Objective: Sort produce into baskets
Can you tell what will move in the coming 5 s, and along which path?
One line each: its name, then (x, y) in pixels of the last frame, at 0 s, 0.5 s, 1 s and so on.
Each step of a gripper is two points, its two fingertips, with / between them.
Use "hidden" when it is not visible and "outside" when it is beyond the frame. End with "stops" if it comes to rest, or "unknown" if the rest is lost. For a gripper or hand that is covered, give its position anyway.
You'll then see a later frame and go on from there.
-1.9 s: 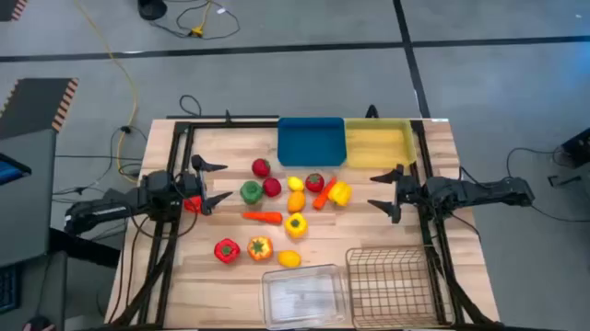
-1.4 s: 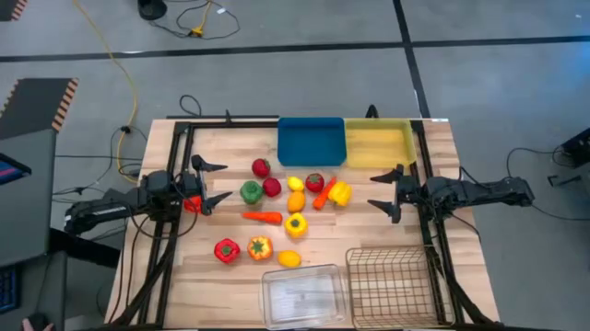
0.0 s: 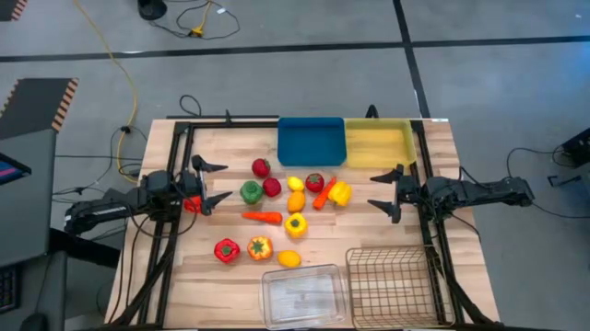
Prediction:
green bell pepper: (251, 192) (251, 192) (251, 192) (251, 192) (251, 192) (252, 191) (252, 191) (254, 185) (278, 154) (290, 134) (293, 128)
robot's left gripper: (229, 169)/(233, 192) (228, 168)/(230, 188) (223, 149)/(231, 167) (239, 156)/(250, 175) (248, 174)/(258, 192) (249, 181)/(258, 199) (251, 182)/(258, 198) (254, 177)/(261, 193) (277, 140)/(285, 157) (288, 124)/(297, 138) (291, 121)/(301, 134)

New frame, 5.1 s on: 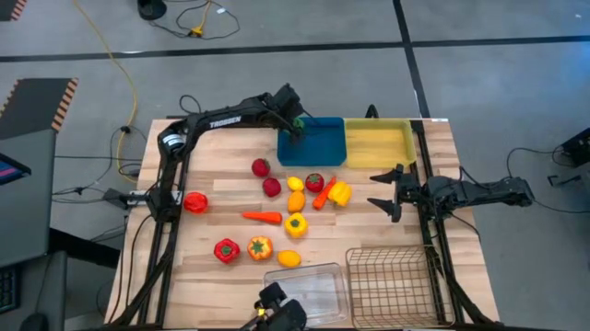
robot's left gripper: (291, 119)/(301, 133) (292, 121)/(301, 136) (291, 122)/(301, 136) (291, 117)/(301, 134) (291, 103)/(302, 122) (283, 112)/(293, 132) (276, 130)/(285, 150) (281, 140)/(289, 162) (284, 146)/(291, 169) stops
robot's right gripper: (367, 198)/(370, 178) (367, 198)/(370, 177) (367, 198)/(370, 177) (368, 196)/(371, 175) (370, 189)/(374, 165) (356, 187)/(356, 163) (340, 194)/(337, 173) (344, 198)/(335, 180) (347, 202)/(333, 187) stops

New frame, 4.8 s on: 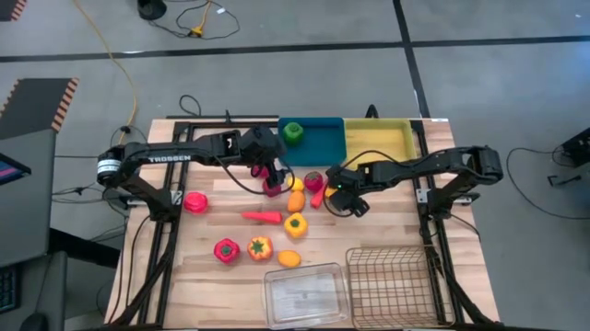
yellow bell pepper: (336, 192) (336, 191) (341, 188) (326, 164) (330, 143) (328, 139) (323, 139) (322, 136) stops
robot's left gripper: (284, 147)/(291, 170) (283, 148)/(291, 170) (283, 147)/(291, 169) (283, 147)/(291, 169) (283, 146)/(292, 168) (283, 146)/(291, 168) (280, 150)/(287, 172) (277, 164)/(283, 186) (274, 174)/(279, 195) stops
robot's right gripper: (344, 201)/(333, 186) (343, 201)/(334, 187) (342, 198)/(334, 183) (328, 170)/(326, 153) (329, 148)/(331, 131) stops

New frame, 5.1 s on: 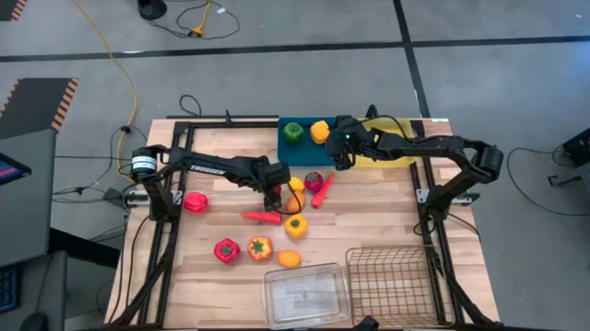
dark red tomato: (272, 188) (276, 185) (301, 201) (296, 253) (290, 279) (289, 278) (301, 306) (313, 303) stops
robot's left gripper: (272, 179)/(277, 194) (279, 177)/(283, 192) (303, 196)/(304, 214) (302, 249)/(301, 268) (294, 270)/(293, 290) (293, 266)/(295, 287) (294, 264)/(294, 288) (295, 245)/(294, 270) (286, 202)/(285, 224) (282, 174)/(281, 194) (280, 157)/(280, 177)
robot's right gripper: (328, 149)/(329, 129) (328, 150)/(328, 129) (328, 150)/(329, 129) (328, 150)/(329, 129) (328, 150)/(329, 129) (328, 150)/(329, 129) (328, 150)/(328, 129) (326, 150)/(330, 129) (328, 156)/(330, 135) (319, 173)/(321, 151) (311, 182)/(323, 167)

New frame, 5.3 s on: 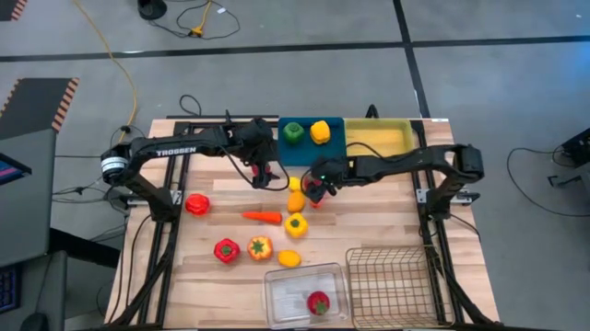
dark red tomato: (313, 181) hidden hidden (318, 199) (326, 234) (331, 273) (326, 279) stops
robot's left gripper: (280, 158)/(279, 177) (281, 161)/(279, 180) (280, 160)/(279, 179) (275, 158)/(276, 177) (276, 161)/(277, 180) (278, 167)/(279, 186) (278, 168)/(279, 187) (276, 173)/(274, 193) (275, 189)/(272, 210) (265, 201)/(263, 220) (260, 205)/(258, 223)
robot's right gripper: (308, 185)/(321, 171) (306, 186)/(320, 173) (308, 185)/(319, 175) (309, 190)/(319, 178) (333, 250)/(329, 233) (329, 288)/(323, 270) (327, 290)/(321, 268) (327, 291)/(321, 267) (330, 276)/(322, 254) (327, 246)/(319, 222) (315, 236)/(311, 213)

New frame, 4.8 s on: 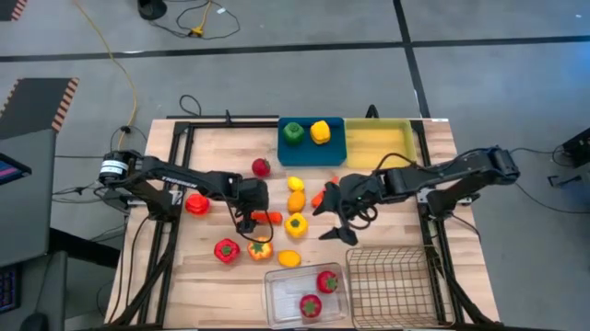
orange carrot: (263, 217) (263, 217) (266, 213) (280, 206) (290, 201) (295, 200) (295, 200) (295, 201) (305, 210) (329, 232) (358, 251)
robot's left gripper: (261, 204)/(259, 223) (258, 209)/(257, 220) (260, 211)/(260, 215) (276, 202)/(276, 206) (286, 198)/(285, 203) (288, 197)/(287, 202) (287, 197)/(287, 201) (287, 191)/(287, 203) stops
robot's right gripper: (319, 237)/(314, 214) (312, 235)/(309, 213) (310, 230)/(309, 208) (302, 220)/(301, 196) (300, 211)/(302, 186) (302, 208)/(303, 190) (303, 204)/(303, 194) (303, 205)/(303, 195) (312, 205)/(313, 194) (337, 231)/(337, 220) (370, 263)/(371, 251)

